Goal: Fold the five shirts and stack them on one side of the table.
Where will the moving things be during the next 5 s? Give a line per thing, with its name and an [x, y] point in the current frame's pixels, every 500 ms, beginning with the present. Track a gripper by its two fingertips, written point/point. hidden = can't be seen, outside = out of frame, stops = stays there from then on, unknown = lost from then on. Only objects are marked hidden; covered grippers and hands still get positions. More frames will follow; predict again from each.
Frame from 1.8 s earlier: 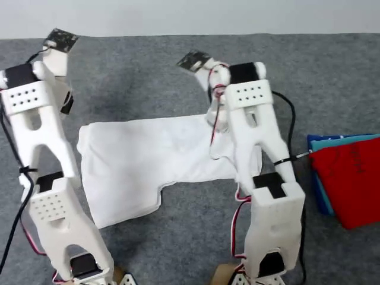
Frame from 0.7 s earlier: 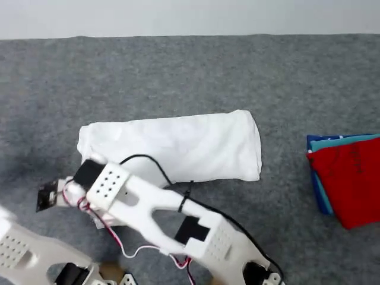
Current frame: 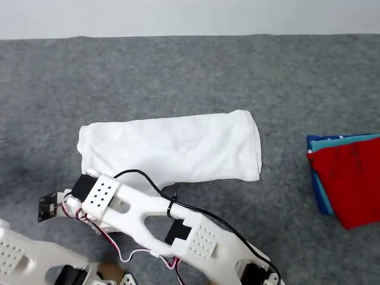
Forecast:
white shirt: [163, 162] [161, 159] [164, 154] [165, 152] stops
right gripper: [118, 222]/[118, 217] [110, 210]/[109, 205] [114, 176]/[113, 171] [120, 155]/[119, 150] [125, 137]/[125, 132] [125, 153]/[124, 141] [135, 154]/[135, 141] [143, 148]/[144, 134] [165, 143]/[171, 131] [200, 133]/[214, 126] [221, 136]/[240, 132]

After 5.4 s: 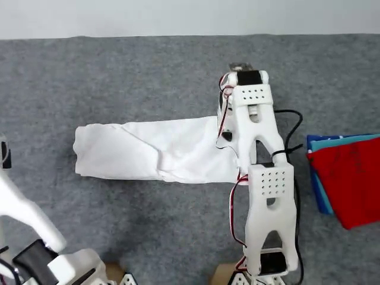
white shirt: [166, 150] [166, 150] [184, 148] [208, 149] [204, 148] [187, 148] [179, 148] [175, 147] stops
right gripper: [230, 146]/[251, 144] [239, 149]/[246, 148] [259, 145]/[264, 145] [279, 141]/[284, 141] [252, 134]/[257, 133] [199, 136]/[204, 133] [170, 138]/[175, 135] [156, 138]/[160, 134] [153, 140]/[157, 136] [158, 145]/[163, 141] [162, 150]/[168, 145]

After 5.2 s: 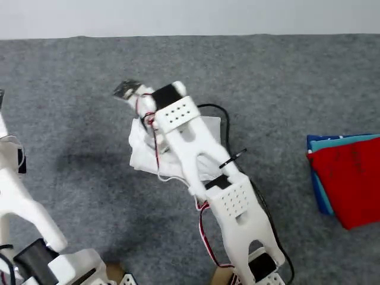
left gripper: [17, 173]/[10, 173] [25, 171]/[18, 171] [33, 168]/[26, 168] [37, 168]/[30, 168] [39, 170]/[31, 170] [40, 172]/[33, 172] [40, 172]/[33, 172] [40, 171]/[33, 171] [39, 170]/[32, 170] stops
right gripper: [164, 152]/[170, 147] [165, 153]/[171, 148] [165, 153]/[171, 149] [163, 155]/[169, 150] [158, 158]/[164, 151] [150, 165]/[155, 156] [138, 181]/[142, 171] [172, 168]/[179, 162] [193, 184]/[200, 178] [188, 179]/[194, 173] [177, 166]/[183, 161]

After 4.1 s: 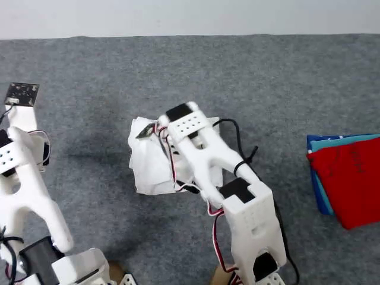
left gripper: [39, 170]/[32, 170] [39, 169]/[32, 169] [38, 167]/[31, 167] [46, 164]/[38, 164] [83, 153]/[74, 151] [121, 141]/[110, 139] [138, 137]/[129, 135] [129, 128]/[123, 127] [132, 118]/[125, 117] [79, 134]/[72, 133] [19, 161]/[13, 162]
right gripper: [197, 188]/[203, 182] [186, 176]/[192, 170] [174, 164]/[181, 159] [168, 153]/[175, 147] [182, 144]/[191, 140] [195, 136]/[207, 132] [213, 129]/[220, 126] [220, 129]/[226, 128] [216, 124]/[223, 122] [187, 148]/[198, 143] [165, 151]/[172, 146]

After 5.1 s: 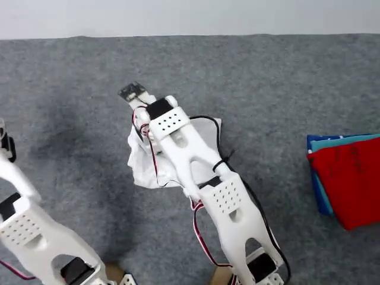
white shirt: [175, 152] [174, 151] [173, 150] [171, 150] [169, 150] [169, 150] [169, 150] [169, 150] [184, 146] [210, 134] [222, 127]
left gripper: [7, 167]/[1, 169] [9, 169]/[2, 170] [14, 168]/[7, 169] [24, 164]/[18, 164] [34, 160]/[27, 160] [35, 159]/[28, 159] [36, 159]/[28, 159] [36, 159]/[28, 159] [36, 159]/[28, 159] [38, 161]/[31, 161] [40, 164]/[33, 164]
right gripper: [161, 150]/[167, 146] [154, 144]/[159, 140] [155, 136]/[160, 132] [166, 126]/[174, 122] [177, 120]/[189, 116] [188, 147]/[210, 144] [189, 155]/[212, 151] [192, 158]/[204, 155] [213, 150]/[219, 148] [241, 130]/[246, 127] [254, 116]/[259, 113]

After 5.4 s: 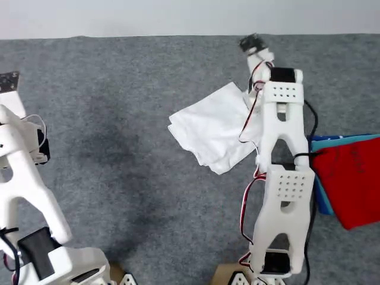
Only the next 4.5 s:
white shirt: [223, 127] [223, 127] [223, 127] [223, 126] [220, 124] [216, 123] [258, 99] [306, 81] [329, 117] [343, 150]
right gripper: [257, 112]/[264, 109] [248, 113]/[264, 114] [219, 122]/[247, 137] [216, 131]/[249, 149] [221, 130]/[241, 141] [227, 128]/[233, 132] [265, 94]/[271, 97] [320, 79]/[325, 83] [343, 107]/[348, 111] [361, 139]/[367, 142]

